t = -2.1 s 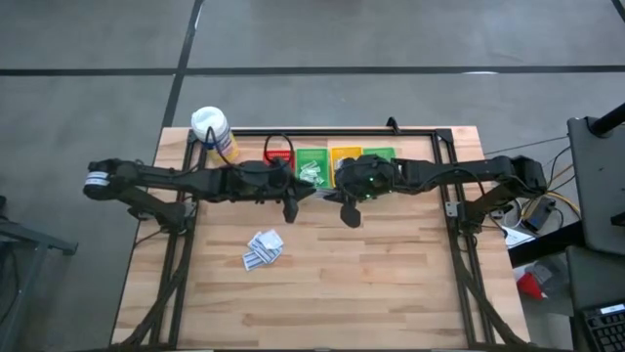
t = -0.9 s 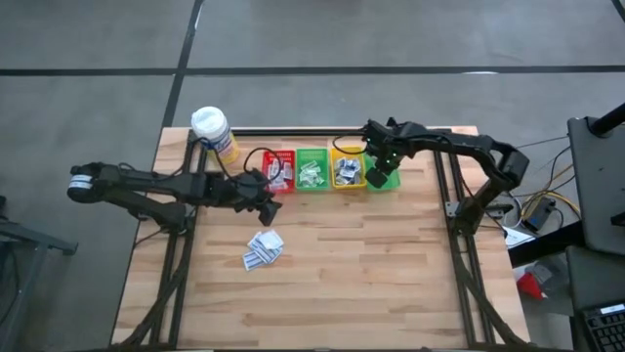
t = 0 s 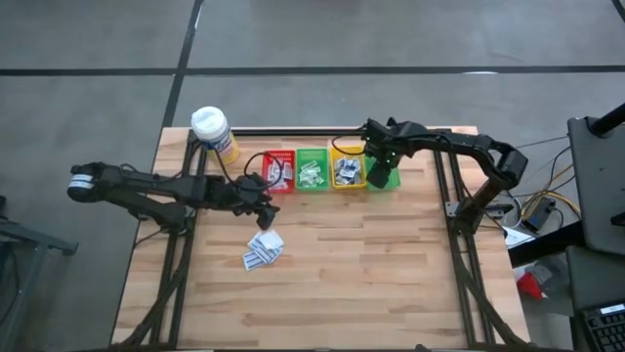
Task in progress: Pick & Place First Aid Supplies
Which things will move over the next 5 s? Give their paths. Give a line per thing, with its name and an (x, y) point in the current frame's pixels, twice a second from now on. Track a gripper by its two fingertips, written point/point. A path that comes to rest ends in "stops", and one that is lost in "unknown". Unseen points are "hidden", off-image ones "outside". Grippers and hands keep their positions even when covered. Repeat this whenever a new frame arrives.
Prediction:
white and blue wipe packet: (270, 241) (270, 241) (270, 241) (270, 241) (271, 241) (271, 242) (271, 242) (292, 223) (307, 216) (319, 218) (322, 217)
robot's left gripper: (272, 199)/(280, 208) (269, 212)/(275, 223) (266, 234)/(268, 246) (267, 246)/(267, 259) (270, 242)/(272, 255) (271, 241)/(273, 252) (274, 244)/(274, 244) (294, 224)/(294, 224) (305, 222)/(305, 222) (319, 222)/(319, 222) (320, 221)/(320, 221)
robot's right gripper: (378, 172)/(382, 167) (380, 168)/(382, 163) (389, 169)/(391, 163) (388, 177)/(390, 171) (390, 182)/(391, 178) (391, 181)/(392, 176) (391, 181)/(392, 176) (387, 182)/(387, 178) (369, 188)/(369, 185) (349, 203)/(347, 200) (336, 213)/(330, 204)

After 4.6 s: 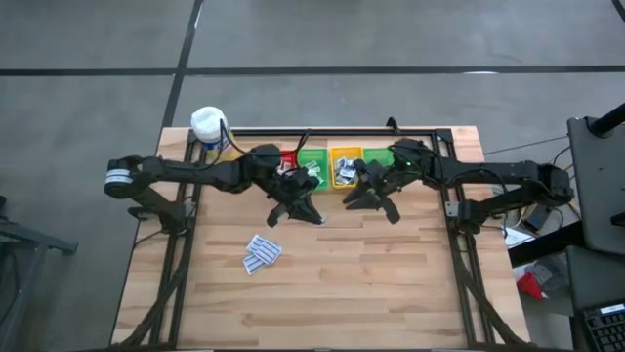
white and blue wipe packet: (321, 218) (322, 217) (323, 217) (323, 216) (323, 216) (323, 216) hidden hidden hidden (376, 169) (376, 169)
robot's left gripper: (320, 222)/(320, 222) (320, 221)/(320, 221) (321, 219)/(321, 219) (321, 218)/(321, 218) (323, 215)/(320, 219) (314, 207)/(309, 213) (298, 200)/(297, 207) (296, 205)/(295, 212) (289, 212)/(289, 218) stops
robot's right gripper: (347, 206)/(344, 202) (335, 214)/(328, 205) (329, 217)/(323, 210) (326, 216)/(326, 216) (327, 217)/(327, 217) (330, 215)/(330, 215) (342, 195)/(342, 195) (380, 158)/(380, 158) (383, 162)/(383, 162) (383, 170)/(383, 170) (382, 173)/(382, 173)

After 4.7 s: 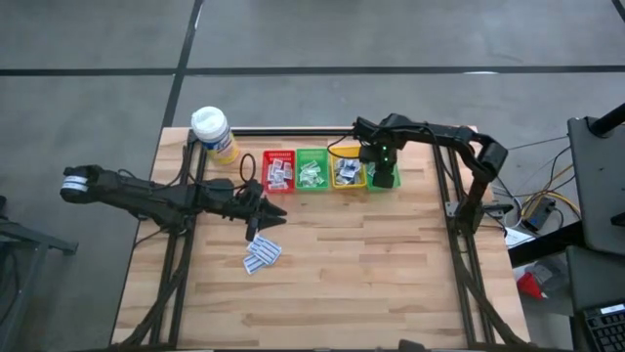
robot's left gripper: (287, 214)/(286, 220) (286, 214)/(286, 220) (286, 214)/(286, 221) (286, 214)/(286, 221) (278, 229)/(278, 235) (260, 239)/(262, 245) (257, 242)/(260, 248) (260, 245)/(264, 251) (261, 252)/(261, 261) (260, 253)/(258, 261) (266, 254)/(264, 263)
robot's right gripper: (382, 173)/(382, 173) (382, 175)/(382, 174) (385, 173)/(386, 166) (379, 154)/(380, 147) (374, 161)/(375, 155) (376, 172)/(376, 165) (381, 186)/(381, 180) (384, 188)/(384, 183) (389, 189)/(389, 184) stops

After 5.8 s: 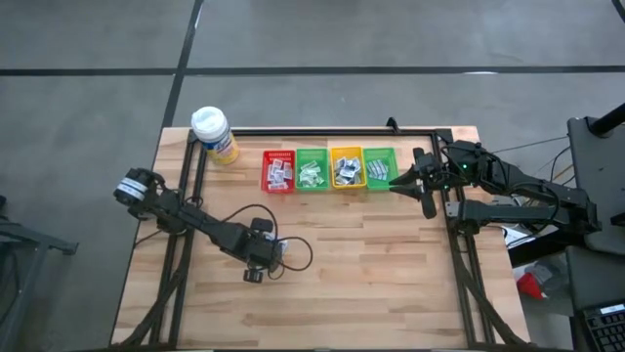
white and blue wipe packet: (274, 242) (275, 242) (277, 237) (303, 230) (311, 232) (311, 232) (311, 233) (312, 229) (314, 227) (313, 228) (324, 208)
robot's left gripper: (270, 253)/(269, 256) (270, 255)/(270, 255) (276, 245)/(276, 245) (307, 236)/(307, 236) (305, 239)/(305, 239) (306, 239)/(306, 239) (306, 239)/(306, 239) (308, 234)/(308, 234) (310, 230)/(310, 230) (310, 228)/(307, 234) (291, 234)/(287, 242)
robot's right gripper: (389, 189)/(389, 185) (389, 189)/(389, 185) (387, 190)/(387, 186) (365, 198)/(363, 192) (354, 202)/(348, 193) (334, 214)/(324, 202) (322, 224)/(309, 214) (317, 225)/(309, 219) (315, 225)/(315, 225) (315, 226)/(315, 226) (316, 213)/(316, 213)

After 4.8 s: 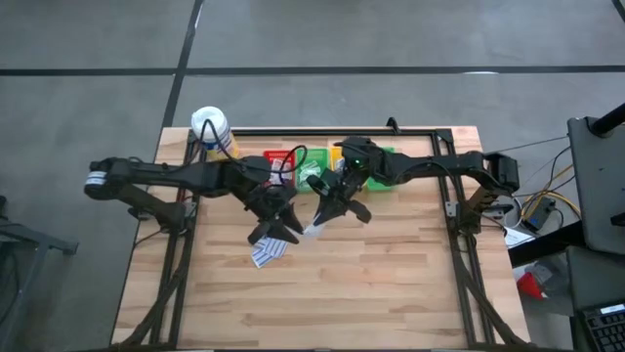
white and blue wipe packet: (313, 228) (341, 178) hidden hidden hidden hidden (377, 169) stops
robot's left gripper: (303, 232)/(298, 241) (277, 225)/(277, 234) (275, 232)/(276, 241) (274, 235)/(276, 242) (274, 234)/(275, 242) (270, 236)/(271, 244) (269, 238)/(269, 247) (269, 240)/(274, 245) (267, 236)/(274, 241) (265, 240)/(271, 244) (256, 240)/(258, 242)
robot's right gripper: (314, 223)/(314, 223) (339, 184)/(339, 184) (372, 161)/(373, 161) (377, 171)/(377, 171) (378, 173)/(381, 168) (384, 166)/(387, 162) (388, 172)/(390, 168) (383, 178)/(384, 174) stops

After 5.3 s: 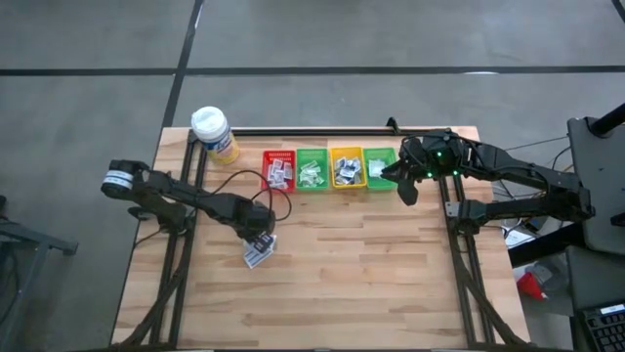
white and blue wipe packet: (264, 242) (260, 237) (271, 230) (286, 219) (292, 214) (293, 213) (295, 212) (299, 210) (303, 209) (307, 209) (309, 209)
robot's left gripper: (253, 237)/(253, 237) (251, 229)/(251, 229) (265, 224)/(265, 224) (286, 208)/(286, 208) (290, 204)/(290, 204) (290, 202)/(290, 202) (291, 202)/(291, 202) (298, 199)/(298, 199) (300, 198)/(300, 198) (300, 201)/(300, 201) (296, 196)/(300, 201)
robot's right gripper: (381, 176)/(382, 173) (381, 176)/(382, 173) (380, 176)/(381, 173) (366, 192)/(366, 187) (336, 206)/(334, 198) (312, 209)/(310, 202) (307, 210)/(305, 203) (305, 209)/(304, 202) (304, 204)/(304, 203) stops

